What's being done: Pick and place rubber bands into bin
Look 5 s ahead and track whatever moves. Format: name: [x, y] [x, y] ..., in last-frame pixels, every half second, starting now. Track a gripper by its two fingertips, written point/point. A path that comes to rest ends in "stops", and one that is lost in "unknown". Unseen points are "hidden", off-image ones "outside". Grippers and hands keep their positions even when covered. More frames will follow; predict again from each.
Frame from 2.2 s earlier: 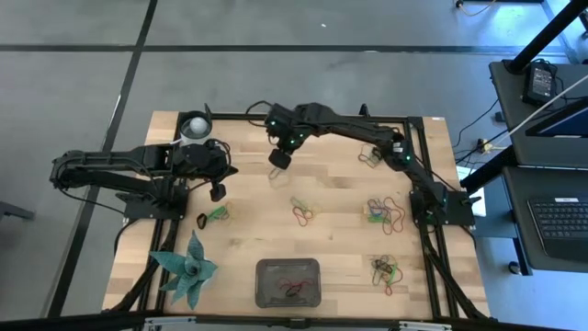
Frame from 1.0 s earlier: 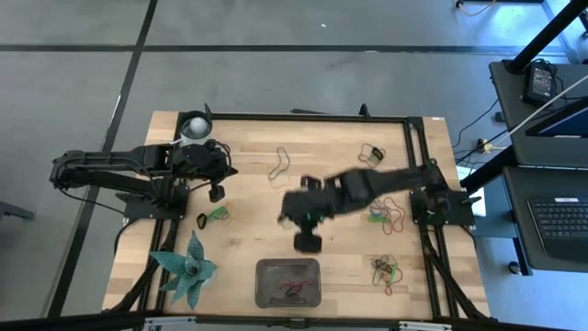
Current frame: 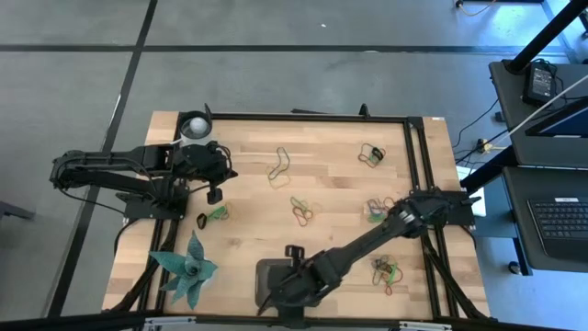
robot's left gripper: [238, 175]/[238, 175] [238, 175]/[238, 175] [238, 175]/[238, 175] [239, 174]/[239, 174] [252, 168]/[252, 168] [269, 187]/[269, 187] [298, 202]/[298, 202] [303, 215]/[303, 220] [313, 211]/[313, 218] [314, 213]/[315, 218] [313, 217]/[313, 218]
robot's right gripper: [280, 285]/[280, 285] [280, 286]/[281, 285] [278, 291]/[280, 282] [293, 283]/[294, 274] [329, 255]/[328, 254] [354, 238]/[354, 238] [365, 229]/[365, 229] stops

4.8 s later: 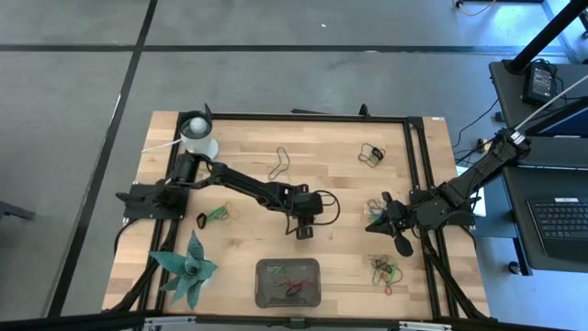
yellow rubber band: hidden hidden hidden hidden [296, 226] [291, 256] hidden hidden hidden hidden [276, 285]
robot's left gripper: [314, 215]/[314, 220] [313, 214]/[313, 214] [315, 195]/[315, 195] [305, 176]/[305, 176] [305, 202]/[305, 203] [288, 257]/[288, 257] [282, 282]/[282, 283] [279, 282]/[279, 285] [280, 279]/[279, 287] [281, 266]/[279, 272] [263, 227]/[263, 228]

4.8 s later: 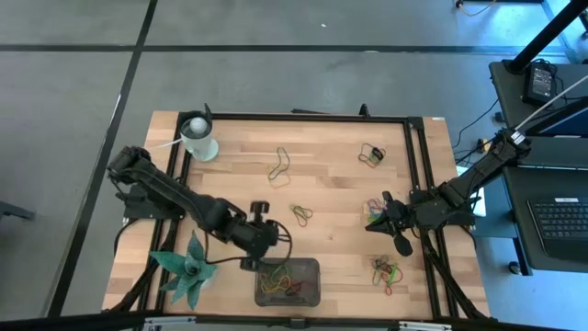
robot's left gripper: [272, 238]/[272, 239] [252, 216]/[252, 216] [240, 185]/[240, 185] [239, 165]/[239, 165] stops
robot's right gripper: [366, 230]/[366, 230] [354, 219]/[354, 219] [363, 198]/[363, 198] [372, 206]/[377, 206] [367, 207]/[374, 207] [365, 205]/[366, 205] [368, 199]/[369, 199] [367, 200]/[368, 200] [364, 201]/[367, 200] [363, 201]/[365, 200] [362, 200]/[363, 200]

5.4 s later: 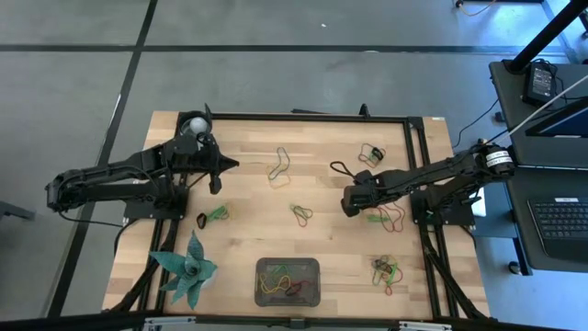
robot's left gripper: [239, 163]/[239, 164] [239, 163]/[239, 164] [239, 163]/[239, 164] [239, 163]/[239, 163] [233, 168]/[233, 168] [227, 186]/[227, 186] stops
robot's right gripper: [360, 201]/[363, 199] [361, 200]/[362, 200] [351, 194]/[351, 194] [330, 195]/[330, 195] [290, 234]/[290, 234] [279, 272]/[279, 272] [288, 281]/[288, 281] [287, 281]/[290, 278] [288, 278]/[293, 274] [319, 269]/[319, 269] [332, 270]/[332, 270]

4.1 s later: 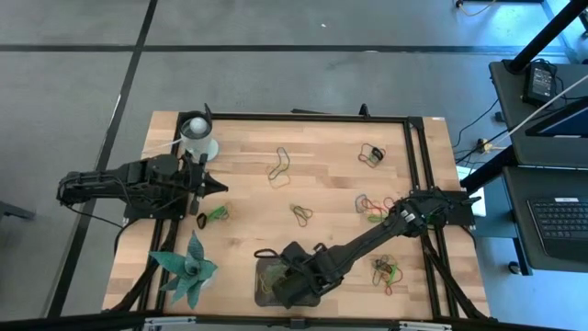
black rubber band: [382, 267] hidden hidden hidden hidden hidden hidden hidden hidden hidden [353, 257]
light green rubber band: [392, 274] hidden hidden hidden hidden hidden hidden hidden hidden hidden [365, 261]
robot's right gripper: [293, 274]/[297, 270] [324, 270]/[324, 270] [338, 267]/[338, 267] [361, 257]/[361, 257] [385, 252]/[387, 249] [384, 267]/[386, 261] [382, 268]/[383, 263] [382, 268]/[382, 268] [373, 251]/[373, 251] [363, 243]/[363, 243] [355, 260]/[355, 260]

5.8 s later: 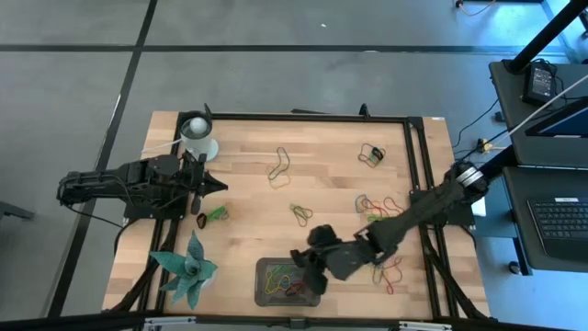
black rubber band: [297, 258] hidden hidden hidden hidden hidden [308, 275] stops
robot's left gripper: [228, 188]/[228, 188] [228, 188]/[228, 188] [228, 188]/[228, 188] [228, 188]/[228, 188] [228, 188]/[228, 188] [228, 190]/[228, 190] [229, 187]/[229, 187] [229, 174]/[229, 174] [238, 165]/[238, 165] [236, 163]/[237, 164] [231, 182]/[231, 184]
robot's right gripper: [294, 260]/[294, 260] [281, 276]/[281, 276] [290, 287]/[290, 286] [290, 289]/[295, 282] [292, 288]/[298, 281] [300, 264]/[300, 263] [306, 233]/[306, 233] [344, 214]/[344, 214] [365, 197]/[365, 196] [365, 197]/[365, 197] [377, 198]/[377, 198]

